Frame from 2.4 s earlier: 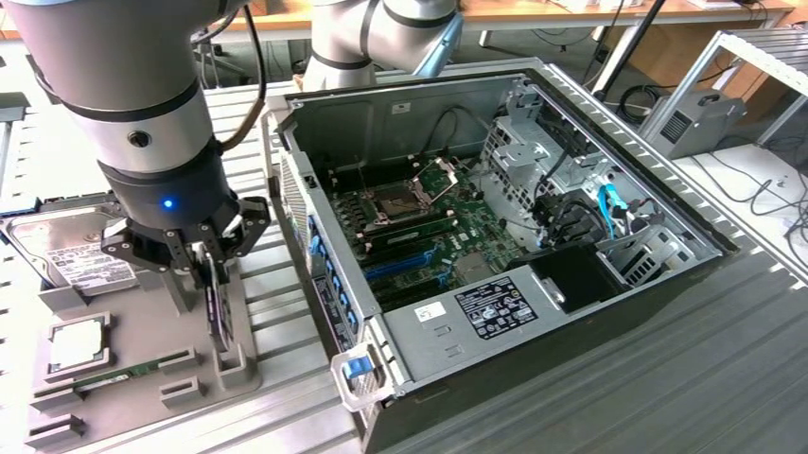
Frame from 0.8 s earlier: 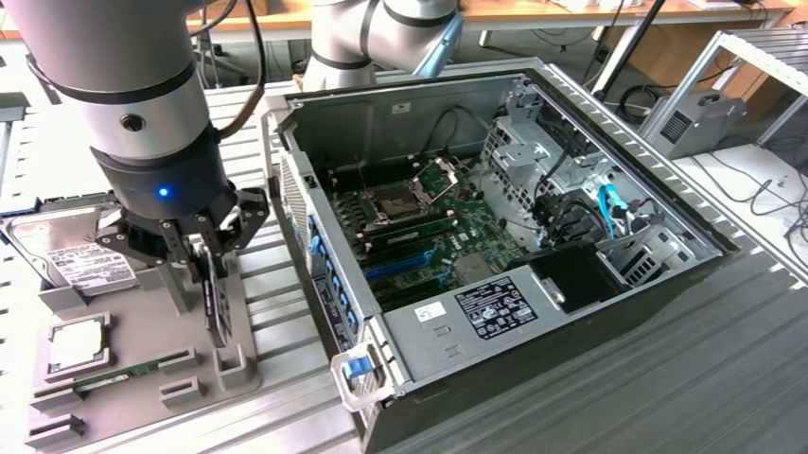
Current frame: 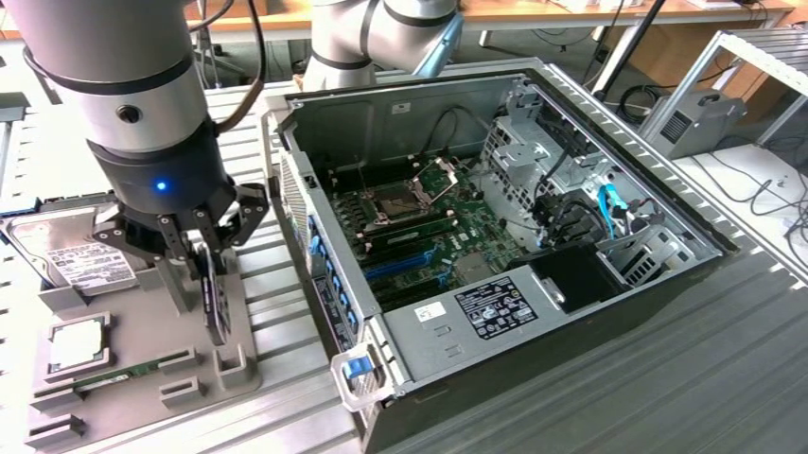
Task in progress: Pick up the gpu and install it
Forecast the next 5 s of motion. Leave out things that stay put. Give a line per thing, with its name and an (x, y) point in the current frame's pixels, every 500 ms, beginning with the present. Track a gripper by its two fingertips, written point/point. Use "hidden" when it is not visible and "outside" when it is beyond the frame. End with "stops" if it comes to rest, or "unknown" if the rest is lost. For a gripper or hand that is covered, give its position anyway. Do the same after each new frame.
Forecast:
graphics card: (213, 289) (213, 287) (212, 286) (211, 284) (211, 282) (210, 281) (210, 279) (209, 277) (209, 275) stops
gripper: (220, 269)/(202, 273) (219, 267)/(202, 271) (219, 265)/(201, 269) (218, 264)/(200, 268) (218, 262)/(200, 266) (217, 260)/(199, 264) (216, 258)/(198, 262) (216, 256)/(197, 260) (215, 254)/(196, 258) stops

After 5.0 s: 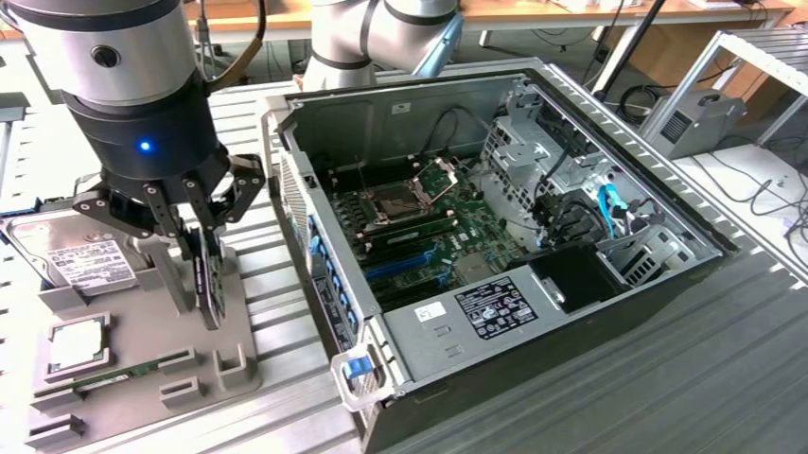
graphics card: (207, 270) (206, 268) (206, 266) (205, 263) (204, 261) (203, 259) (203, 257) (202, 254) stops
gripper: (213, 249)/(194, 253) (213, 247)/(193, 251) (212, 244)/(193, 248) (211, 242)/(192, 246) (210, 240)/(191, 244) (210, 238)/(190, 241) (209, 236)/(189, 239) (208, 233)/(188, 237) stops

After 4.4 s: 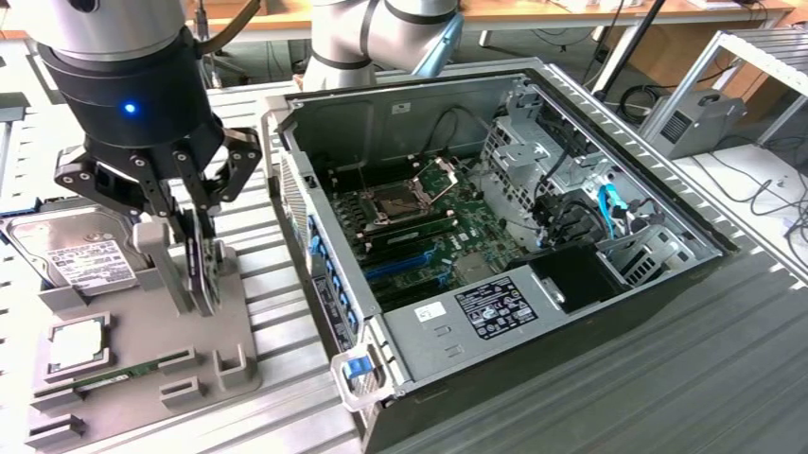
graphics card: (201, 251) (200, 249) (199, 247) (198, 244) (197, 242) (197, 240) (196, 237) (194, 234) (193, 231) stops
gripper: (207, 231)/(187, 234) (207, 228)/(186, 232) (206, 227)/(186, 230) (205, 224)/(185, 228) (205, 222)/(184, 226) (204, 220)/(183, 224) (203, 217)/(182, 221) (202, 214)/(181, 218) (201, 211)/(180, 215) stops

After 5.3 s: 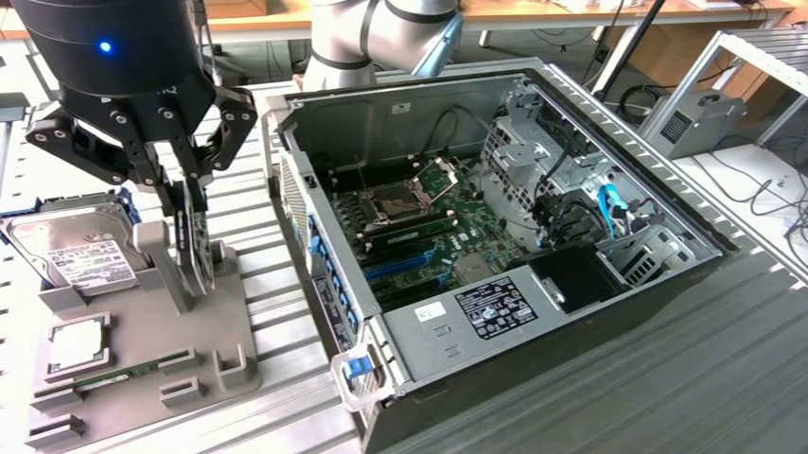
graphics card: (191, 224) (190, 222) (189, 219) (188, 217) (186, 214) (185, 211) (184, 208) (183, 205) (182, 202) stops
gripper: (199, 204)/(177, 208) (198, 201)/(176, 205) (197, 199)/(175, 202) (196, 196)/(174, 200) (195, 193)/(173, 197) (194, 189)/(171, 192) (193, 187)/(170, 190) (192, 183)/(169, 186) (191, 181)/(168, 185) stops

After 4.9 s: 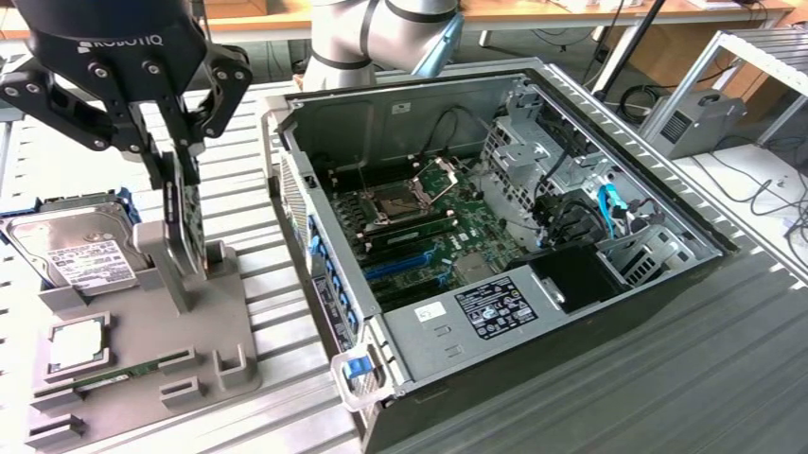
graphics card: (181, 198) (179, 195) (178, 192) (177, 190) (176, 187) (174, 185) (174, 184) (174, 184) (177, 184) (183, 182) (216, 176)
gripper: (190, 177)/(167, 181) (189, 175)/(166, 178) (188, 171)/(164, 175) (187, 168)/(163, 171) (187, 167)/(163, 170) (185, 163)/(161, 166) (185, 162)/(161, 166) (185, 162)/(161, 166) (187, 162)/(163, 165) (195, 161)/(171, 164) (205, 159)/(182, 162)

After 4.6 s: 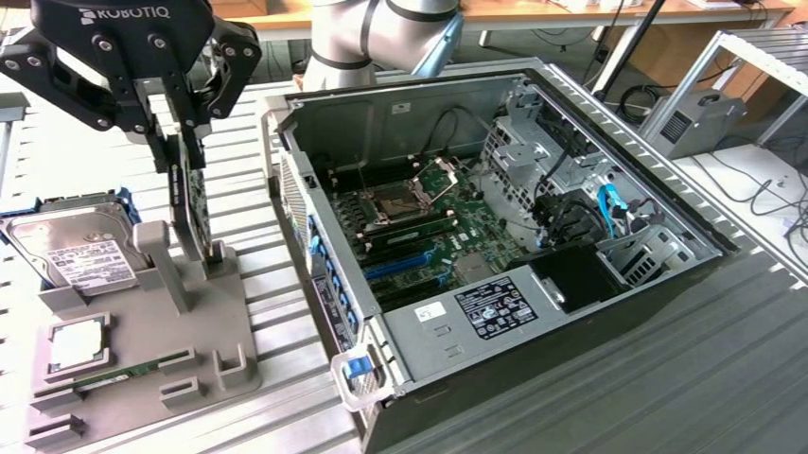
graphics card: (184, 182) (224, 175) (263, 168) (302, 163) (342, 159) (381, 154) (389, 153) (396, 152) (401, 151) (407, 151) (413, 151)
gripper: (197, 160)/(173, 164) (208, 159)/(184, 162) (269, 149)/(247, 152) (330, 140)/(311, 143) (380, 134)/(362, 137) (387, 134)/(369, 136) (395, 133)/(378, 135) (401, 132)/(383, 134) (407, 131)/(390, 134) (412, 130)/(396, 133) (418, 130)/(402, 132)

